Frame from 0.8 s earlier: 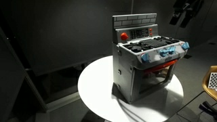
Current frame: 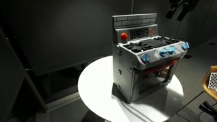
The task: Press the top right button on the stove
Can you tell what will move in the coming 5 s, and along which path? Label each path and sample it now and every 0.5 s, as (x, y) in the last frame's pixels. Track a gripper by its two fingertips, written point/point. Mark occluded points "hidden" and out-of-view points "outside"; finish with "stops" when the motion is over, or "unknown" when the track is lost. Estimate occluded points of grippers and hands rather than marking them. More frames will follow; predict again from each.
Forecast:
black robot gripper: (168, 18)/(179, 20) (162, 15)/(176, 14) (159, 19)/(174, 17) (157, 23)/(171, 21) (155, 26)/(169, 24) (153, 29)/(166, 26) (151, 30)/(164, 27) (151, 30)/(163, 27) (152, 28)/(165, 25) (154, 27)/(167, 24) (154, 28)/(168, 25)

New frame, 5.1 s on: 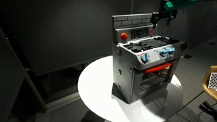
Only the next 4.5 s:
black robot gripper: (154, 28)/(168, 25) (154, 29)/(167, 26) (153, 30)/(167, 27) (153, 31)/(167, 28) (153, 31)/(166, 28) (153, 30)/(166, 27) (153, 27)/(167, 25) (163, 21)/(177, 18) (177, 12)/(191, 10) outside

